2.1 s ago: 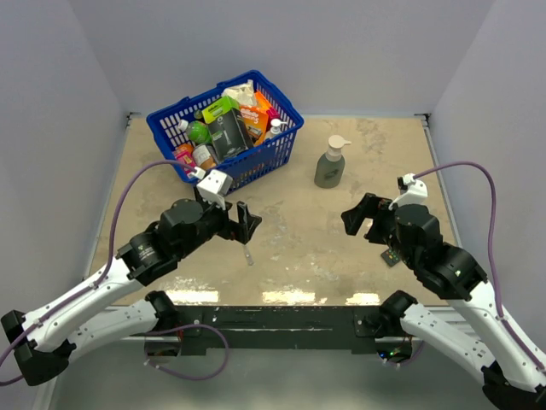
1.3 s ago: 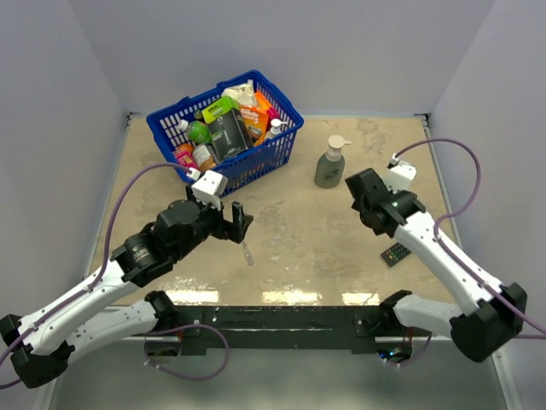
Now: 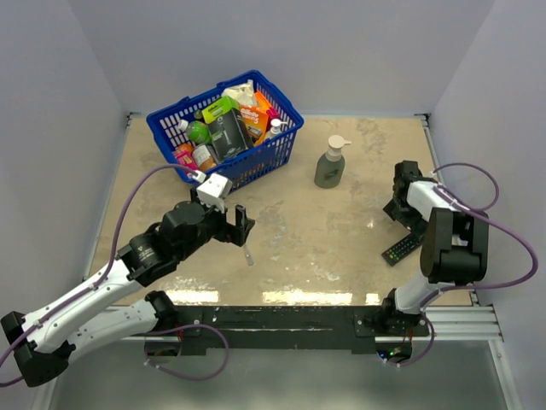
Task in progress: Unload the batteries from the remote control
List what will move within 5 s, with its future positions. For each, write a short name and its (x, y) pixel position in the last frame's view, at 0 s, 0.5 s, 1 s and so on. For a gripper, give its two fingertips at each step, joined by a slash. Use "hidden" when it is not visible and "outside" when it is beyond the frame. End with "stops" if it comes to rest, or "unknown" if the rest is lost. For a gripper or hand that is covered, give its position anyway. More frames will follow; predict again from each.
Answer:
black remote control: (409, 244) (409, 244) (408, 241) (394, 231) (369, 225) (370, 225) (370, 225) (370, 225) (360, 225) (325, 227) (303, 214)
robot's left gripper: (226, 208)/(254, 221) (227, 208)/(255, 221) (225, 208)/(253, 221) (223, 210)/(251, 221) (233, 218)/(258, 227) (241, 220)/(266, 228) (230, 218)/(255, 227) (221, 219)/(247, 227) (224, 221)/(250, 229) (241, 224)/(264, 234) (278, 232)/(290, 249)
robot's right gripper: (397, 220)/(419, 237) (406, 225)/(426, 245) (404, 226)/(421, 243) (389, 223)/(402, 235) (348, 227)/(361, 235) (356, 219)/(372, 238) (366, 208)/(378, 230) (367, 214)/(378, 236) (362, 216)/(372, 227) (315, 214)/(324, 218) (298, 206)/(302, 204)

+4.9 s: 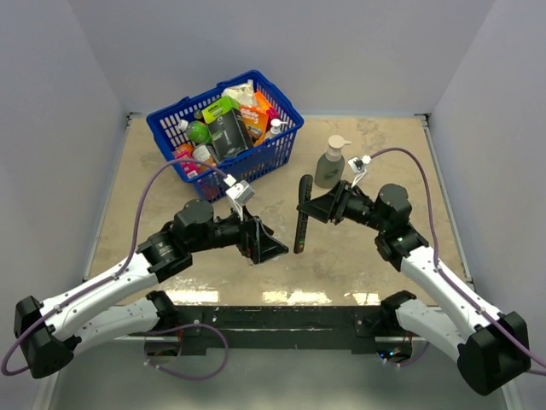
black remote control: (303, 214) (303, 217) (302, 220) (302, 223) (300, 225) (288, 226) (276, 244) (280, 250) (279, 254) stops
black battery cover: (303, 188) (304, 187) (303, 189) (302, 192) (304, 196) (297, 196) hidden hidden hidden (288, 238) (288, 238)
robot's left gripper: (273, 232)/(288, 248) (292, 229)/(300, 249) (302, 228)/(307, 246) (307, 226)/(309, 241) (304, 231)/(308, 239) (281, 230)/(294, 234) (268, 247)/(281, 253) (272, 253)/(285, 259) (272, 255)/(285, 261) (269, 252)/(289, 261) (262, 231)/(270, 233)
robot's right gripper: (298, 206)/(303, 205) (299, 209)/(300, 205) (299, 215)/(299, 210) (299, 218)/(298, 212) (299, 219)/(302, 211) (317, 201)/(334, 204) (326, 206)/(349, 211) (332, 205)/(358, 211) (336, 204)/(363, 210) (335, 205)/(362, 209) (309, 207)/(334, 202)

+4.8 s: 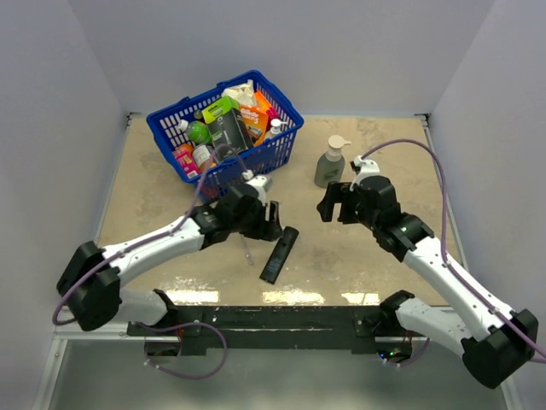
robot's left gripper: (265, 230)/(283, 235) (260, 258)/(260, 258) (261, 265)/(261, 265) (261, 264)/(261, 264) (257, 262)/(257, 262) (256, 261)/(256, 261) (256, 260)/(256, 260) (258, 263)/(258, 263) (257, 268)/(257, 268) stops
robot's right gripper: (318, 206)/(345, 204) (291, 220)/(314, 208) (279, 240)/(299, 223) (281, 241)/(300, 227) (273, 230)/(295, 217) (280, 232)/(303, 223) (286, 233)/(309, 227) (280, 232)/(303, 221) (285, 240)/(305, 229) stops

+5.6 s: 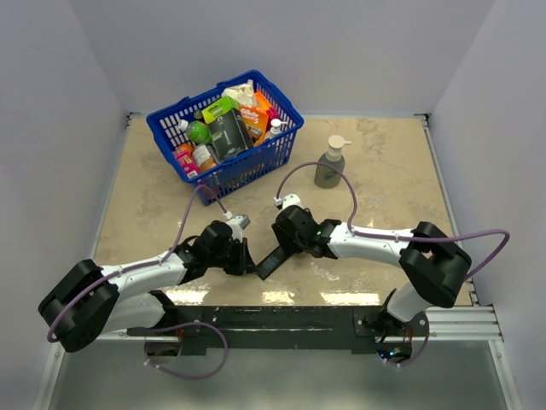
robot's right gripper: (286, 245)/(304, 236) (286, 245)/(304, 236) (292, 242)/(308, 234) (296, 238)/(313, 230) (286, 243)/(303, 234) (289, 242)/(303, 234) (290, 242)/(304, 234) stops

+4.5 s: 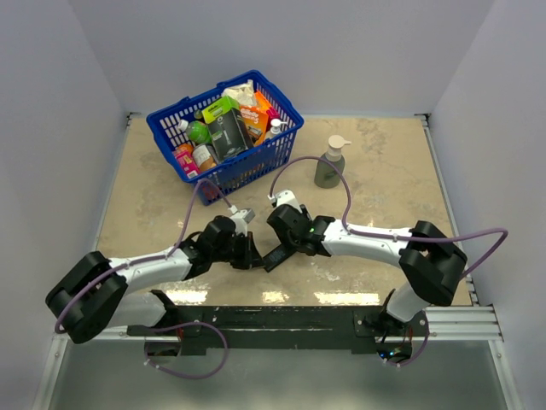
black remote control: (288, 249) (288, 249) (288, 249) (288, 249) (288, 249) (288, 249) (288, 249) (289, 248) (292, 244) (294, 241) (296, 240)
robot's right gripper: (290, 238)/(304, 230) (292, 238)/(307, 230) (293, 239)/(307, 231) (294, 238)/(308, 231) (295, 238)/(308, 231) (295, 237)/(308, 230) (295, 237)/(308, 230) (296, 236)/(309, 229) (300, 232)/(313, 225) (304, 230)/(316, 224) (308, 226)/(321, 220)

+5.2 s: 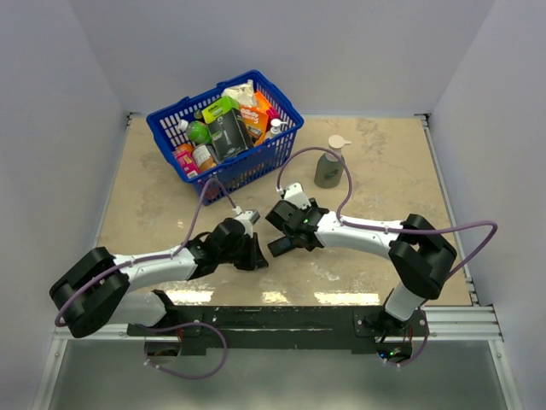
small clear-handled screwdriver: hidden hidden hidden hidden (246, 250) (246, 250) (246, 250) (242, 257) (250, 239) (259, 218) (259, 218)
robot's left gripper: (267, 263)/(267, 263) (265, 252)/(266, 252) (261, 251)/(265, 251) (247, 246)/(257, 247) (226, 236)/(240, 235) (231, 239)/(242, 238) (235, 240)/(243, 239) (241, 244)/(241, 244) (244, 233)/(244, 233) (239, 227)/(239, 227) (210, 218)/(232, 212)
robot's right gripper: (309, 226)/(322, 221) (317, 219)/(331, 214) (331, 210)/(346, 208) (317, 213)/(332, 211) (296, 216)/(308, 214) (300, 224)/(313, 222) (289, 232)/(300, 229) (270, 245)/(282, 236) (248, 262)/(260, 249) (245, 254)/(260, 244) (271, 206)/(287, 198)

